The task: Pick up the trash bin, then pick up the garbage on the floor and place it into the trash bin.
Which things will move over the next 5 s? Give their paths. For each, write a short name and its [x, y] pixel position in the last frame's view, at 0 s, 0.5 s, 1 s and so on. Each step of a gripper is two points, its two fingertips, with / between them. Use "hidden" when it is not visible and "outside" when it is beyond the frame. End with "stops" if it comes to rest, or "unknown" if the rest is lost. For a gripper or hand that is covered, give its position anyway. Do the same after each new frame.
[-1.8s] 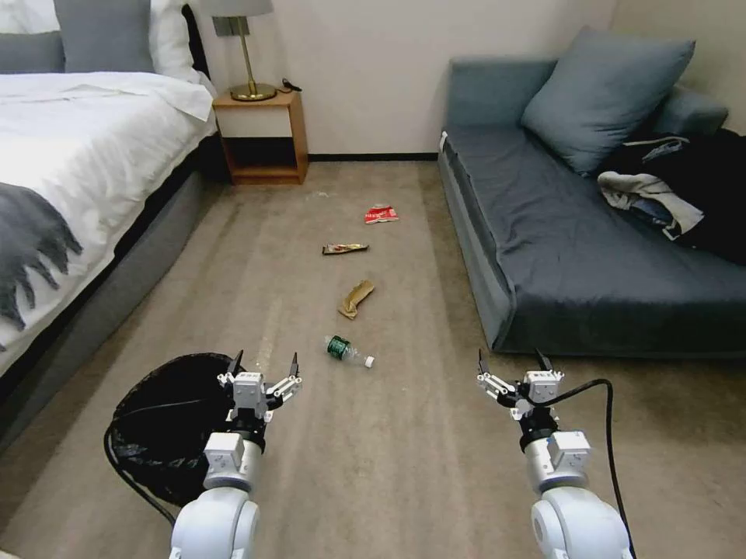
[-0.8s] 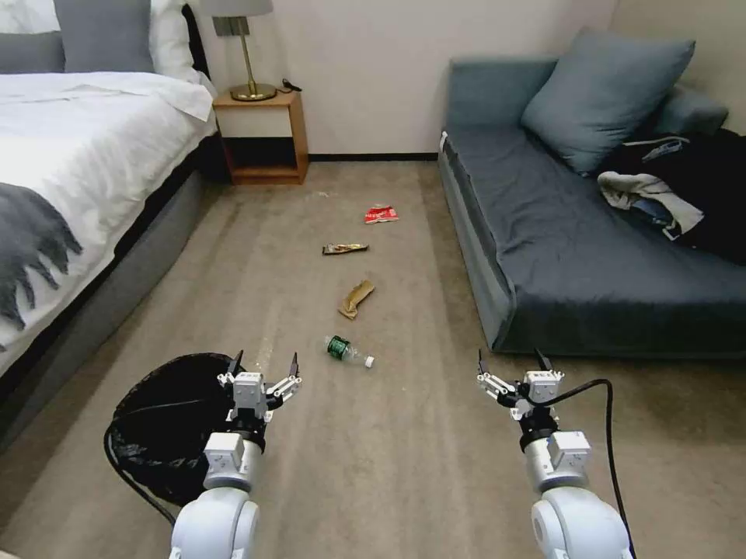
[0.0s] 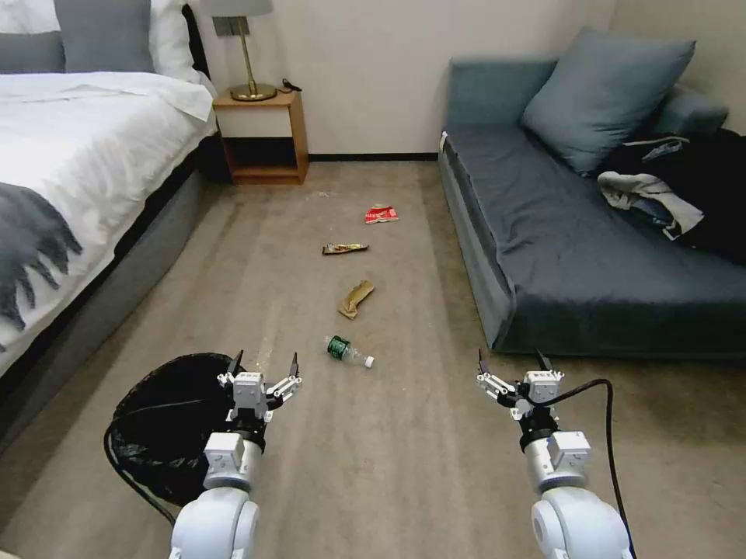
trash bin with black liner: [190, 431] [190, 431] [190, 431] [190, 431] [190, 431] [196, 430] [205, 426] [226, 415] [211, 414] [197, 418] [203, 416]
plastic bottle with green label: [349, 352] [350, 352] [349, 352] [349, 352] [349, 352] [349, 352] [349, 352] [349, 352] [349, 352] [349, 352] [344, 388]
crumpled brown paper bag: [356, 299] [357, 299] [356, 299] [356, 299] [356, 299] [356, 299] [356, 299] [356, 299] [356, 299] [356, 299] [353, 325]
yellow snack wrapper: [345, 249] [346, 249] [345, 249] [345, 249] [345, 249] [345, 249] [345, 249] [345, 249] [345, 249] [345, 249] [341, 267]
robot's left gripper: [244, 353]/[296, 355] [205, 357]/[260, 352] [154, 359]/[216, 348] [98, 451]/[147, 402] [106, 474]/[155, 426] [127, 463]/[156, 436] [144, 449]/[148, 446] [171, 390]/[176, 389] [158, 387]/[162, 387] [139, 390]/[143, 390] [145, 390]/[149, 389]
robot's right gripper: [535, 350]/[481, 352] [514, 348]/[459, 354] [498, 337]/[443, 352] [508, 326]/[453, 344] [499, 331]/[445, 350] [498, 335]/[444, 354] [483, 334]/[430, 352] [500, 336]/[446, 347] [490, 341]/[436, 355] stops

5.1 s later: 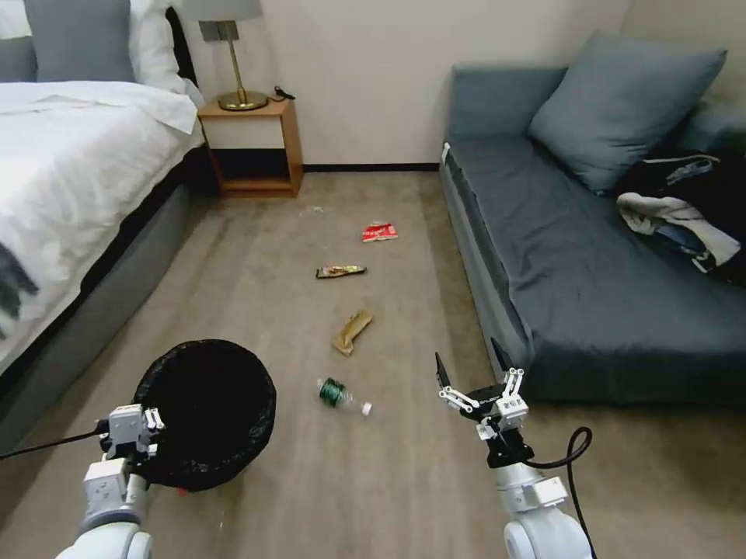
trash bin with black liner: [205, 415] [201, 413] [192, 418] [189, 418] [192, 417] [194, 417] [202, 417] [212, 417] [226, 416] [223, 416] [211, 413]
plastic bottle with green label: [343, 397] [340, 426] [340, 423] [340, 423] [340, 423] [339, 423] [312, 378] [231, 368] [217, 390] [214, 429] [200, 430]
crumpled brown paper bag: [352, 332] [352, 352] stops
robot's left gripper: [145, 390]/[149, 389] [144, 392]/[148, 391] [131, 392]/[135, 391] [130, 395]/[134, 395] [131, 397]/[135, 396] [131, 396]/[136, 395] [143, 395]/[147, 394] [155, 394]/[159, 393] [169, 394]/[173, 393] [167, 395]/[171, 394] [153, 391]/[158, 390]
robot's right gripper: [492, 342]/[437, 356] [480, 336]/[429, 357] [390, 401]/[357, 431] [363, 402]/[335, 432] [352, 413]/[328, 441] [350, 423]/[340, 434] [328, 369]/[320, 373] [243, 382]/[234, 389] [242, 390]/[226, 406] [273, 371]/[237, 405] [414, 316]/[371, 342]

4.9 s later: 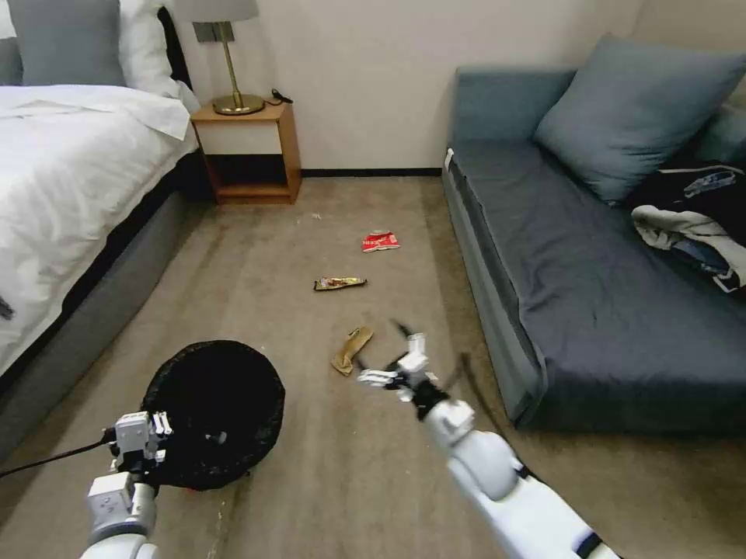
trash bin with black liner: [213, 415] [204, 409] [200, 408] [198, 408] [201, 409] [197, 410] [195, 413] stops
plastic bottle with green label: [202, 432] [192, 423] [190, 421] [189, 421] [190, 423] [187, 424] stops
crumpled brown paper bag: [352, 351] [352, 351] [351, 363] [349, 386] [346, 445] [346, 468] [346, 468] [346, 467] [344, 468] [349, 455] [315, 412]
yellow snack wrapper: [339, 284] [339, 284] [338, 292] [336, 306] [333, 344] [333, 359] stops
red snack packet: [380, 241] [380, 241] [379, 248] [379, 259] [380, 287] [382, 297] stops
robot's left gripper: [155, 392]/[159, 391] [142, 384]/[146, 384] [137, 386]/[142, 386] [142, 383]/[146, 382] [143, 385]/[147, 384] [135, 387]/[139, 387] [124, 393]/[128, 392] [134, 391]/[138, 391] [129, 396]/[134, 395] [133, 394]/[137, 394] [136, 394]/[140, 393]
robot's right gripper: [390, 321]/[349, 350] [511, 342]/[456, 352] [493, 353]/[440, 365] [482, 350]/[430, 363] [476, 348]/[424, 362] [425, 370]/[384, 390] [379, 421]/[341, 441] [365, 435]/[326, 448] [366, 439]/[338, 452] [350, 434]/[344, 437] [327, 381]/[326, 381]

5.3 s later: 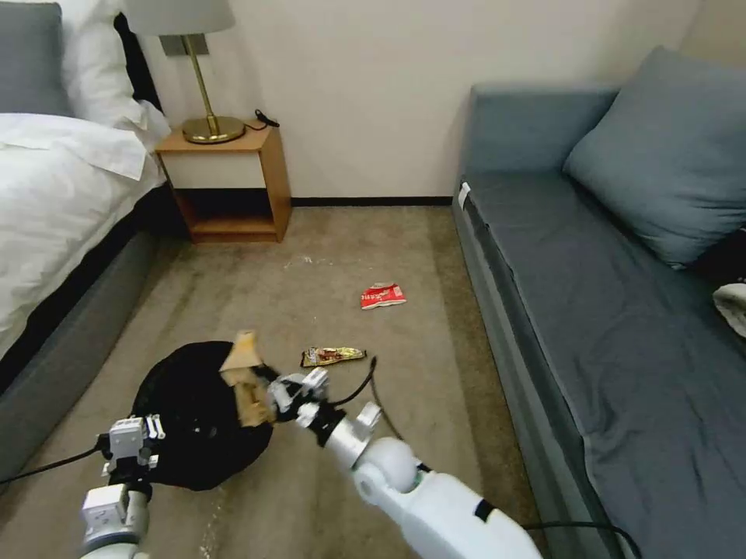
crumpled brown paper bag: [248, 381] [209, 389] [207, 401] [206, 413] [215, 418] [231, 417] [240, 417] [236, 416] [233, 417] stops
yellow snack wrapper: [333, 356] [333, 356] [333, 356] [333, 356] [333, 356] [333, 356] [333, 356] [333, 356] [333, 358] [332, 361] [330, 389]
red snack packet: [382, 296] [382, 296] [382, 296] [382, 296] [382, 296] [382, 296] [382, 296] [382, 296] [382, 297] [382, 299] [384, 319]
robot's left gripper: [146, 393]/[151, 392] [154, 389]/[159, 389] [154, 387]/[158, 386] [153, 389]/[157, 388] [154, 386]/[158, 386] [156, 386]/[161, 385] [147, 387]/[151, 386] [145, 387]/[149, 387] [139, 388]/[143, 388] [132, 391]/[136, 390] [131, 392]/[136, 391]
robot's right gripper: [263, 363]/[262, 363] [214, 381]/[214, 381] [228, 387]/[210, 399] [271, 354]/[229, 385] [248, 367]/[203, 403] [252, 353]/[209, 386] [336, 319]/[291, 346] [476, 344]/[425, 357] [490, 351]/[439, 360] [482, 354]/[431, 363] [482, 354]/[431, 364]

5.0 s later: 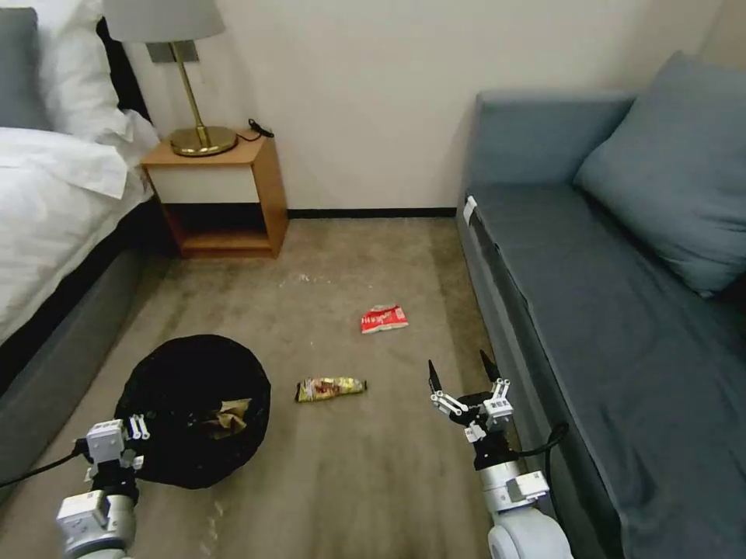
trash bin with black liner: [194, 411] [188, 412] [184, 408] [179, 402] [178, 402] [181, 398] [183, 398] [183, 398] [188, 400] [195, 395] [197, 393]
crumpled brown paper bag: [228, 418] [224, 420] [220, 416] [218, 409] [218, 407] [223, 403] [224, 404] [224, 404] [228, 407] [234, 401] [236, 397]
yellow snack wrapper: [330, 389] [326, 426] [325, 432] [325, 432] [325, 432] [325, 432] [326, 418] [336, 401] [296, 344] [240, 345] [219, 367]
red snack packet: [384, 319] [385, 345] stops
robot's left gripper: [131, 392]/[136, 391] [124, 393]/[128, 392] [122, 393]/[126, 392] [119, 386]/[123, 385] [109, 389]/[114, 388] [111, 385]/[116, 384] [115, 384]/[119, 383] [116, 382]/[121, 381] [125, 385]/[129, 384] [128, 382]/[132, 381] [132, 379]/[136, 378]
robot's right gripper: [482, 354]/[431, 364] [458, 355]/[410, 371] [403, 370]/[371, 400] [359, 408]/[340, 450] [343, 423]/[331, 458] [344, 429]/[340, 442] [342, 429]/[342, 429] [352, 419]/[352, 419] [331, 362]/[331, 362] [246, 380]/[246, 380] [245, 392]/[239, 400]

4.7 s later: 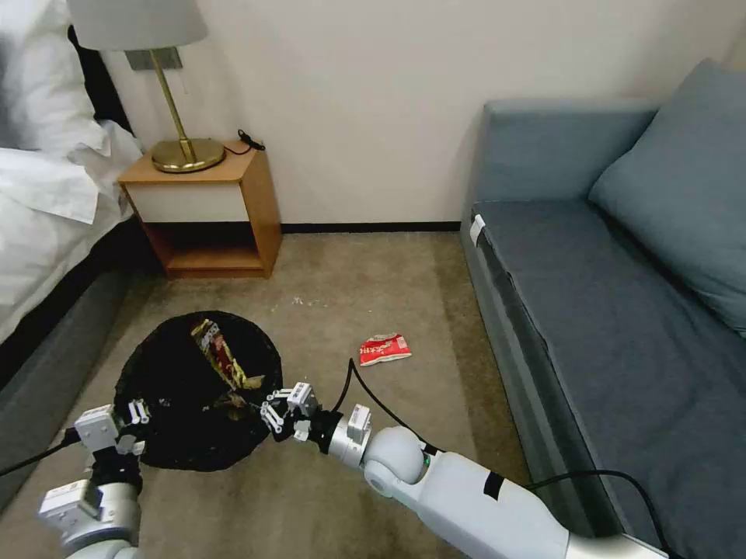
trash bin with black liner: [198, 391] [197, 394] [194, 400] [192, 407] [187, 412] [181, 414] [176, 414] [164, 414] [147, 415] [149, 418] [154, 420]
crumpled brown paper bag: [238, 396] [235, 398] [231, 390] [227, 382] [223, 379] [217, 382] [212, 383] [204, 386] [190, 402] [191, 413] [196, 415]
yellow snack wrapper: [221, 358] [218, 373] [209, 374] [199, 374] [193, 386] [193, 412] [191, 422] [174, 421] [145, 424] [141, 427] [147, 429]
red snack packet: [385, 349] [385, 349] [385, 349] [385, 349] [384, 350] [384, 351] [384, 373] [386, 407] [387, 419] stops
robot's left gripper: [131, 378]/[136, 377] [131, 380]/[136, 379] [134, 390]/[137, 389] [122, 406]/[125, 403] [123, 422]/[125, 419] [111, 424]/[114, 421] [109, 422]/[112, 419] [101, 424]/[104, 421] [67, 418]/[71, 415] [81, 408]/[85, 407] [86, 410]/[90, 408]
robot's right gripper: [241, 390]/[241, 390] [247, 388]/[235, 406] [312, 329]/[276, 368] [372, 317]/[330, 348] [415, 317]/[368, 345] [424, 321]/[377, 344] [417, 323]/[371, 347] [407, 321]/[363, 346] [390, 370]/[361, 404] [387, 371]/[367, 406] [385, 387]/[370, 418]

